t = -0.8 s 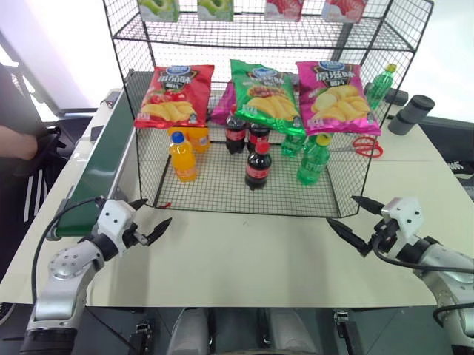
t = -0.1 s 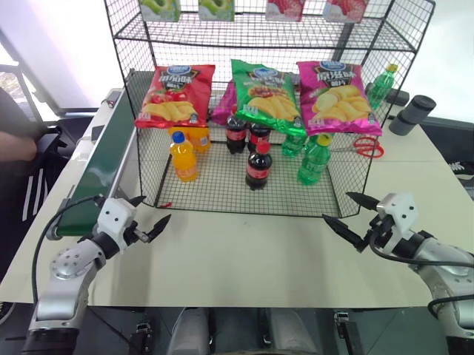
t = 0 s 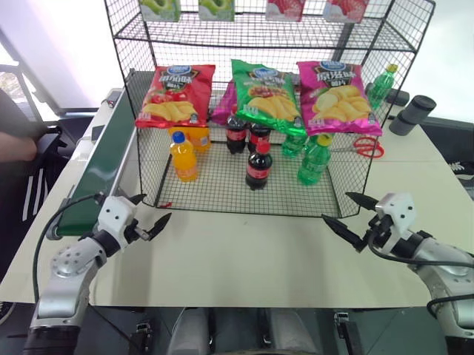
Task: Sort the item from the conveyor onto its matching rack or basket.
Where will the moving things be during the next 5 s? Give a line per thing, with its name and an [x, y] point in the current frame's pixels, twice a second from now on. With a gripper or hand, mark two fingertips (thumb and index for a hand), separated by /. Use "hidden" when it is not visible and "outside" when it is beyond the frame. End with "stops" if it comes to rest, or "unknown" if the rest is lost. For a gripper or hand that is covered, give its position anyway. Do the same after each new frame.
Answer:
cola bottle with red cap: [258, 166] [258, 166] [258, 166] [258, 166] [245, 172] [148, 133] [65, 53] [119, 52] [120, 74] [113, 91] [99, 112]
left gripper: [147, 194]/[172, 212] [148, 194]/[174, 212] [150, 196]/[175, 214] [153, 198]/[179, 216] [157, 197]/[182, 215] [157, 198]/[182, 216] [153, 198]/[178, 214] [148, 191]/[175, 207] [136, 182]/[165, 195] [64, 188]/[103, 185] [70, 186]/[108, 183]
right gripper: [345, 192]/[321, 214] [342, 193]/[318, 214] [340, 194]/[315, 215] [338, 193]/[313, 215] [335, 192]/[311, 213] [332, 190]/[308, 212] [328, 186]/[305, 208] [323, 180]/[300, 201] [321, 183]/[298, 205] [297, 186]/[276, 209] [276, 187]/[257, 213]
human hand: outside outside outside [247, 153]/[261, 150] [239, 159]/[253, 146] [128, 112]/[143, 101] [44, 19]/[60, 13] [106, 36]/[116, 25] [95, 29]/[104, 21] outside outside

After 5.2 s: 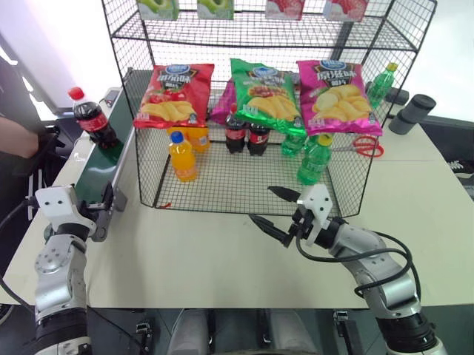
cola bottle with red cap: [94, 121] [80, 152] [60, 186] [70, 182] [154, 174] [238, 196] [255, 195] [260, 179] [259, 164] stops
left gripper: [73, 185]/[110, 182] [61, 186]/[98, 182] [53, 188]/[88, 183] [63, 185]/[98, 183] [148, 181]/[178, 192] [235, 195]/[251, 221] [241, 194]/[254, 223] [214, 191]/[232, 216] [190, 190]/[214, 210] [190, 191]/[215, 211] [191, 187]/[216, 206]
right gripper: [267, 187]/[249, 214] [267, 188]/[247, 215] [264, 192]/[244, 218] [261, 191]/[243, 219] [256, 187]/[239, 216] [251, 183]/[235, 213] [257, 182]/[237, 205] [265, 170]/[245, 183] [268, 159]/[246, 163] [268, 156]/[246, 160] [282, 153]/[254, 163]

